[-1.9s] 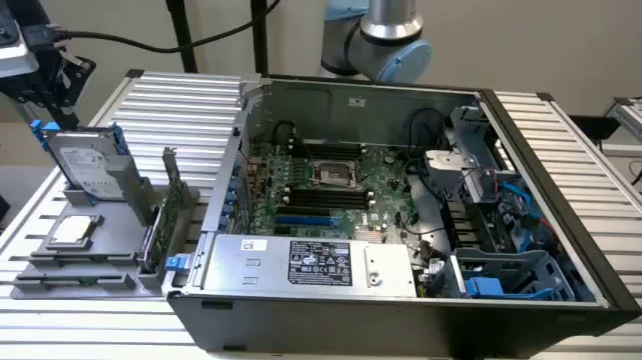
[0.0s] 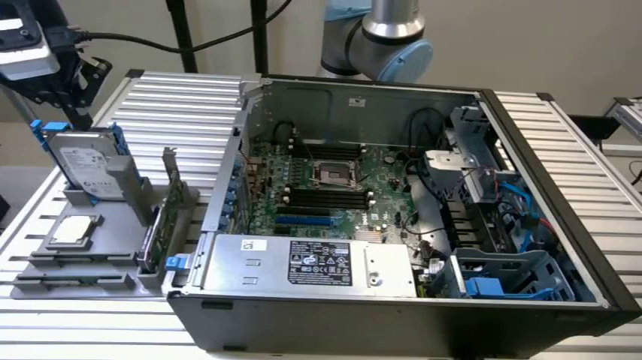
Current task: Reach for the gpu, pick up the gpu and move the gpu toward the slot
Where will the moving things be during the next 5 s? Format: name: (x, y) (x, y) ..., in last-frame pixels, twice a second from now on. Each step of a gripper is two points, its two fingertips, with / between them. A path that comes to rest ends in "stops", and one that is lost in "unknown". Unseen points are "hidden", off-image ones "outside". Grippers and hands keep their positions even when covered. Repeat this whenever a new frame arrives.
robot gripper: (79, 129)/(86, 127) (98, 130)/(105, 128) (116, 134)/(123, 132) (134, 140)/(141, 138) (149, 148)/(156, 145) (149, 161)/(157, 159) (146, 175)/(154, 174) (141, 189)/(149, 187) (138, 194)/(146, 192) stops

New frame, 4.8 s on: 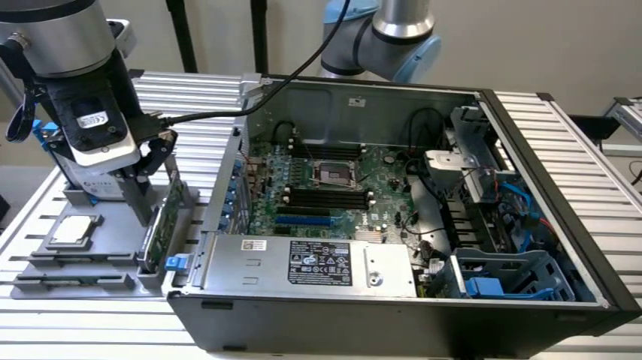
robot gripper: (137, 194)/(145, 192) (137, 194)/(145, 192) (135, 194)/(147, 191) (129, 193)/(151, 190) (123, 192)/(155, 188) (119, 192)/(160, 188) (121, 197)/(164, 193) (123, 200)/(166, 196) (126, 204)/(169, 201) (129, 209)/(173, 205) (133, 211)/(175, 207)

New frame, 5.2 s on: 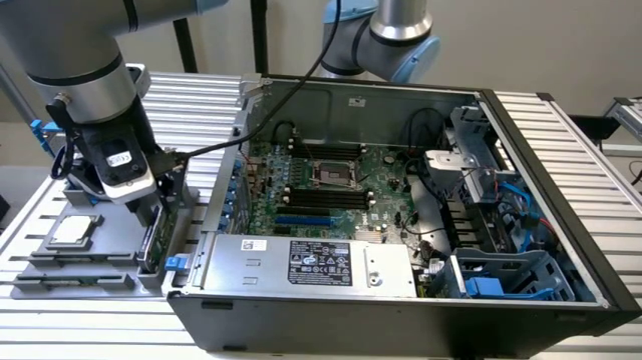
green graphics card: (162, 220) (162, 220) (162, 220) (162, 220) (161, 220) (160, 220) (159, 220) (159, 220) (158, 218) (154, 214) (149, 205)
robot gripper: (134, 212)/(176, 208) (136, 215)/(177, 211) (137, 218)/(177, 214) (139, 221)/(176, 217) (143, 223)/(170, 220) (147, 224)/(164, 221) (147, 224)/(162, 221) (147, 224)/(162, 221) (145, 222)/(160, 219) (140, 216)/(155, 213) (135, 206)/(150, 203)

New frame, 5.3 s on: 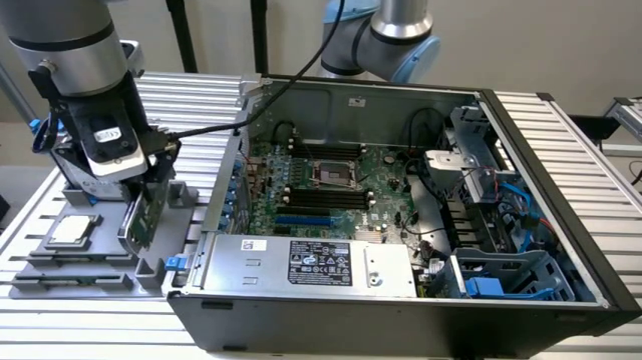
green graphics card: (145, 200) (148, 190) (150, 180) (152, 170) (154, 160) (168, 149) (182, 139) (202, 136) (221, 134) (242, 134) (263, 135)
robot gripper: (131, 200)/(147, 197) (134, 188)/(151, 185) (137, 176)/(154, 173) (140, 164)/(157, 161) (142, 152)/(160, 149) (156, 137)/(175, 134) (172, 124)/(191, 122) (193, 122)/(212, 120) (214, 120)/(233, 118) (236, 120)/(255, 119) (257, 121)/(276, 121)

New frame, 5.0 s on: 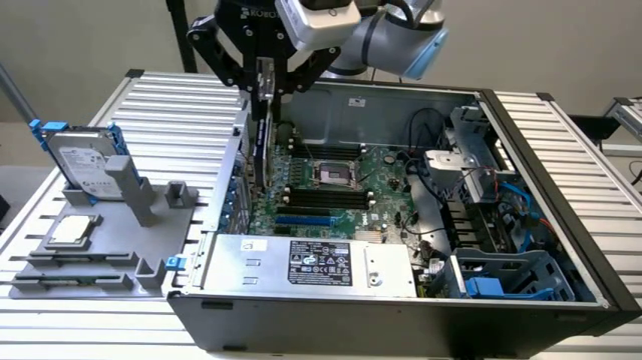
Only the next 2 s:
green graphics card: (263, 135) (286, 137) (305, 140) (327, 143) (340, 144)
robot gripper: (257, 121)/(276, 121) (278, 124)/(297, 124) (297, 127)/(315, 127) (318, 130)/(336, 130) (331, 131)/(349, 132)

